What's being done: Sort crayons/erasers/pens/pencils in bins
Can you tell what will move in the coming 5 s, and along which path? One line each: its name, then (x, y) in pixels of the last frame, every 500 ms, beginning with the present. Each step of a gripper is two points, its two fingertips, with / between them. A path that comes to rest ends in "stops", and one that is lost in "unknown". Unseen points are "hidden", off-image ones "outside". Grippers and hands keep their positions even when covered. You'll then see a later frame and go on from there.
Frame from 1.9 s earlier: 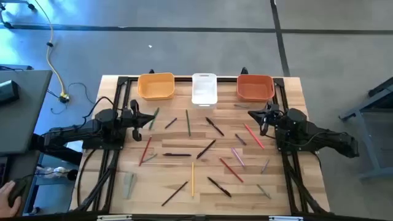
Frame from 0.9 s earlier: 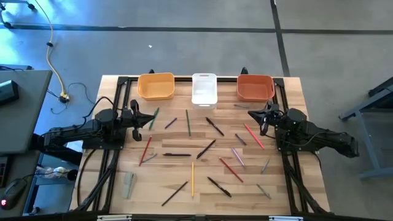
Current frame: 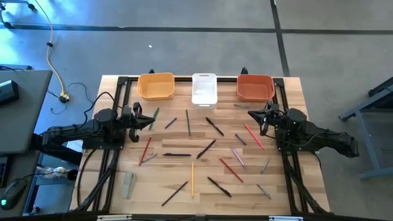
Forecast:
black pen: (177, 155) (177, 155) (177, 155) (177, 155) (177, 154) (176, 152) (176, 151) (177, 138) (180, 119) (191, 107) (200, 93)
robot's left gripper: (155, 121)/(155, 121) (163, 130)/(163, 130) (168, 146)/(168, 146) (173, 152)/(172, 154) (177, 151)/(176, 156) (176, 153)/(176, 155) (174, 152)/(174, 153) (177, 137)/(177, 138) (180, 119)/(180, 120) (188, 110)/(188, 111) (203, 89)/(203, 89)

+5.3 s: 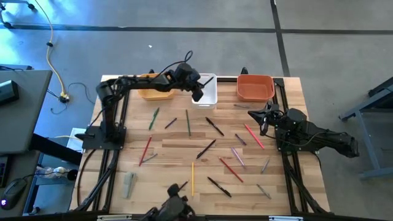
black pen: (204, 85) (205, 88) (203, 88) (205, 94) stops
robot's left gripper: (203, 87)/(203, 87) (203, 89)/(203, 89) (200, 89)/(201, 89) (201, 87)/(201, 88) (202, 83)/(202, 83) (184, 100)/(184, 100) (175, 115)/(175, 115) stops
robot's right gripper: (248, 112)/(248, 112) (248, 112)/(248, 112) (248, 112)/(248, 112) (248, 112)/(248, 112) (248, 112)/(248, 112) (248, 112)/(248, 112) (250, 109)/(250, 109) (245, 115)/(245, 115) (249, 128)/(250, 128) (251, 135)/(255, 132) (250, 134)/(253, 133)

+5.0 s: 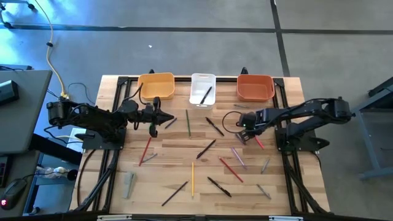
bright red pencil: (254, 136) (254, 136) (246, 129) (250, 99) hidden hidden hidden (252, 89) stops
robot's right gripper: (250, 134)/(253, 133) (250, 133)/(251, 133) (241, 124)/(241, 124) (246, 85)/(246, 84) (251, 80)/(251, 79) (250, 85)/(250, 85) (251, 87)/(253, 85) (246, 95)/(246, 95) (240, 111)/(240, 111) (238, 123)/(238, 123) (243, 133)/(243, 133)

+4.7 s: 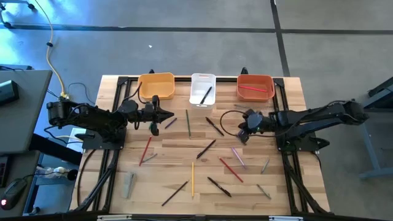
dark crayon: (241, 139) hidden hidden hidden hidden hidden hidden (188, 120) (188, 120) (188, 120) (185, 112)
robot's left gripper: (174, 115)/(174, 115) (174, 115)/(174, 115) (174, 114)/(174, 114) (174, 113)/(174, 113) (175, 118)/(175, 118) (175, 120)/(175, 120) (178, 119)/(178, 119) (183, 113)/(182, 117) (189, 114)/(188, 119) stops
robot's right gripper: (239, 127)/(239, 127) (245, 137)/(246, 137) (242, 145)/(245, 142) (242, 145)/(245, 143) (242, 145)/(244, 143) (239, 143)/(240, 143) (204, 127)/(204, 127) (190, 123)/(190, 122) stops

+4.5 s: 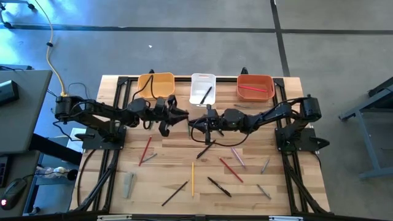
dark crayon: (188, 120) (185, 112) (181, 104) (179, 99) hidden (163, 87) (163, 87) hidden (163, 87) stops
robot's left gripper: (189, 114)/(188, 116) (188, 116)/(188, 117) (186, 107)/(186, 107) (172, 83)/(173, 83) (167, 79)/(168, 79) (168, 85)/(168, 85) (167, 82)/(169, 84) (175, 75)/(175, 75) (182, 94)/(182, 94) (179, 113)/(179, 113) (177, 117)/(177, 117)
robot's right gripper: (189, 124)/(189, 123) (189, 125)/(189, 122) (191, 128)/(193, 120) (210, 114)/(210, 114) (210, 117)/(210, 117) (209, 121)/(209, 121) (209, 122)/(209, 122) (207, 120)/(207, 120) (210, 121)/(210, 121) (217, 133)/(217, 133) (231, 149)/(231, 149)

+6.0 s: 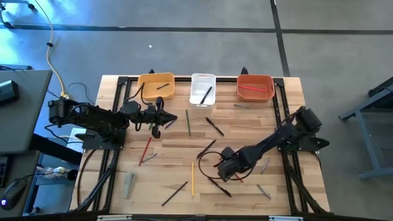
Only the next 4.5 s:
dark red pencil: (231, 170) (232, 169) (234, 167) (236, 151) (245, 113) (254, 86) (255, 87) (254, 90) (254, 94) (254, 95)
robot's right gripper: (228, 169)/(232, 166) (231, 167)/(233, 165) (233, 165)/(233, 164) (230, 155)/(230, 154) (243, 100)/(243, 100) (254, 82)/(255, 81) (254, 87)/(254, 86) (252, 89)/(252, 88) (252, 90)/(254, 87) (235, 79)/(236, 79)

